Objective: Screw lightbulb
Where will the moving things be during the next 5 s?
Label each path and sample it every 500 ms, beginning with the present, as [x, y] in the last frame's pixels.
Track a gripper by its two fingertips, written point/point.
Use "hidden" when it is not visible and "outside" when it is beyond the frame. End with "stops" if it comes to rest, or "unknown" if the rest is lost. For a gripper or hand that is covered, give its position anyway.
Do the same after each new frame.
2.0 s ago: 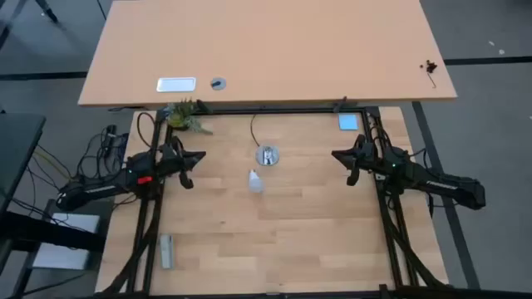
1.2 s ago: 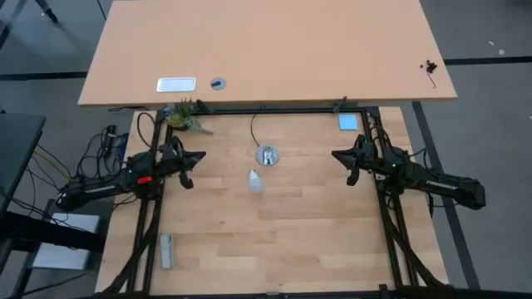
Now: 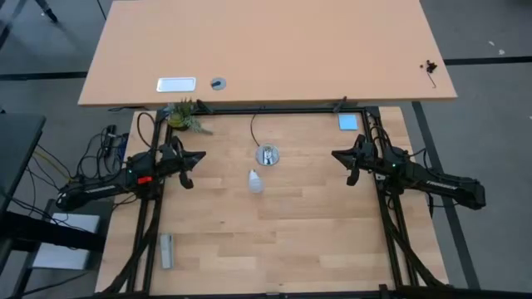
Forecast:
robot's left gripper: [205, 153]/[205, 153] [205, 153]/[205, 153] [205, 153]/[205, 153] [205, 153]/[205, 153] [205, 153]/[205, 153] [204, 151]/[204, 151] [202, 149]/[202, 149] [208, 156]/[208, 156] [212, 161]/[213, 162] [214, 164]/[215, 166] [214, 164]/[215, 166]
robot's right gripper: [331, 153]/[332, 152] [334, 148]/[334, 147] [329, 165]/[328, 160] [321, 172]/[320, 165] [306, 179]/[305, 171] [290, 179]/[290, 171] [267, 184]/[268, 175] [253, 183]/[259, 172] [245, 188]/[255, 174] [249, 186]/[260, 173] [251, 186]/[260, 176]

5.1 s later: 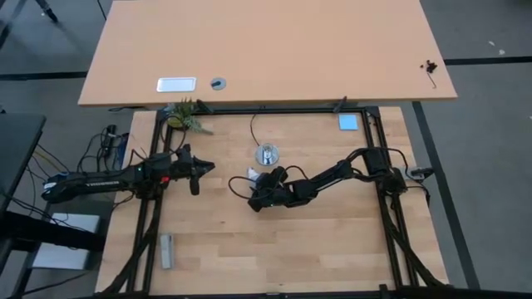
white lightbulb: [255, 179] [249, 189] [244, 200] [240, 208] [240, 213] [240, 214] [241, 216] [246, 212] [251, 207] [257, 199] [261, 183]
robot's left gripper: [214, 164]/[215, 167] [216, 181]/[215, 184] [216, 191]/[213, 197] [228, 199]/[225, 208] [237, 206]/[233, 217] [238, 213]/[234, 222] [239, 215]/[236, 223] [241, 216]/[237, 225] [246, 213]/[243, 220] [262, 198]/[260, 206] [270, 176]/[269, 184]
robot's right gripper: [251, 186]/[260, 176] [237, 205]/[242, 191] [239, 214]/[242, 199] [241, 219]/[243, 203] [242, 222]/[243, 206] [242, 224]/[243, 208] [243, 225]/[244, 209] [243, 225]/[243, 209] [248, 222]/[248, 204] [259, 205]/[259, 185] [267, 183]/[269, 163]

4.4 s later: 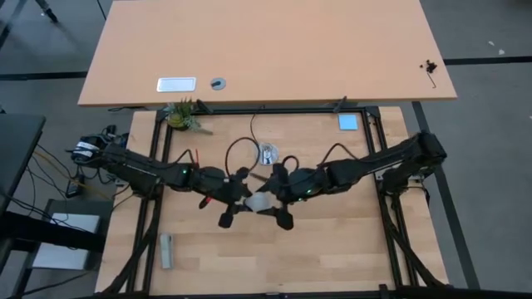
white lightbulb: [256, 203] [260, 186] [264, 170] [265, 157] [264, 149] [265, 148] [266, 149] [265, 149] [267, 143] [274, 137] [274, 140]
robot's left gripper: [260, 203]/[257, 211] [268, 178]/[268, 185] [273, 168]/[272, 175] [271, 155]/[271, 163] [269, 146]/[268, 153] [269, 150]/[268, 157] [270, 149]/[269, 156] [270, 149]/[269, 157] [267, 145]/[267, 154] [254, 148]/[254, 150] [249, 151]/[249, 151]
robot's right gripper: [257, 210]/[256, 190] [267, 186]/[269, 166] [267, 177]/[269, 158] [266, 166]/[267, 150] [263, 155]/[265, 137] [263, 156]/[263, 138] [264, 160]/[265, 142] [262, 158]/[263, 142] [264, 149]/[265, 133] [272, 144]/[276, 130] [270, 147]/[274, 134]

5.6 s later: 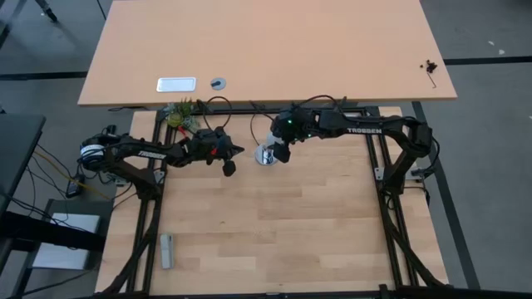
white lightbulb: [274, 142] [274, 144] [277, 154] [274, 158] [271, 154] [270, 156] [269, 158] [271, 159] stops
round chrome lamp socket: [267, 155] [268, 155] [272, 165] [267, 164] [266, 164] [270, 166] stops
robot's left gripper: [244, 149]/[244, 149] [244, 149]/[244, 149] [244, 150]/[244, 150] [257, 162]/[257, 162] [262, 154]/[262, 154] [267, 163]/[267, 163] stops
robot's right gripper: [268, 147]/[272, 134] [269, 148]/[273, 136] [276, 163]/[280, 151] [272, 167]/[276, 154] [270, 161]/[274, 147] [271, 165]/[274, 151] [268, 168]/[270, 155] [272, 168]/[274, 154] [275, 167]/[278, 154] [276, 169]/[279, 156] [279, 170]/[282, 155]

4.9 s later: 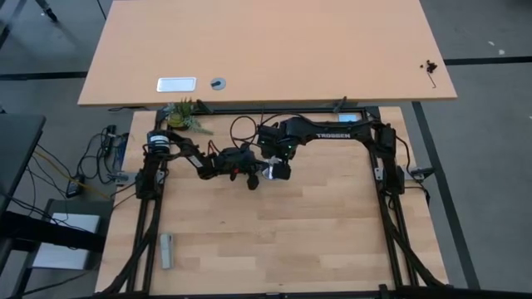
white lightbulb: [274, 160] [274, 156] [273, 151] [273, 148] [272, 153] [272, 154] [273, 155] [272, 159] [272, 163] [272, 166] [272, 154]
robot's right gripper: [279, 170]/[281, 156] [282, 165]/[284, 149] [275, 141]/[276, 135] [272, 142]/[272, 140] [273, 150]/[273, 149] [276, 154]/[276, 153] [280, 148]/[280, 147] [275, 151]/[276, 151] [274, 164]/[274, 164] [274, 163]/[274, 162] [276, 150]/[277, 149]

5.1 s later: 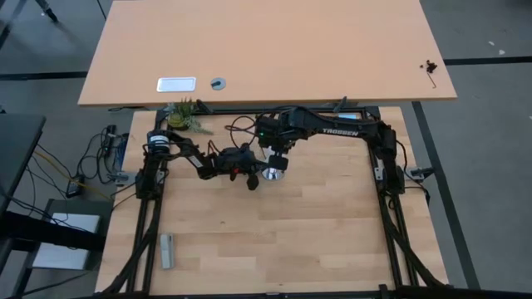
robot's right gripper: [277, 150]/[277, 149] [275, 158]/[276, 157] [276, 160]/[276, 159] [276, 161]/[276, 160] [276, 161]/[276, 160] [275, 159]/[275, 155] [273, 157]/[274, 146] [271, 159]/[272, 148] [272, 160]/[274, 149] [270, 158]/[275, 149] [271, 156]/[271, 144]

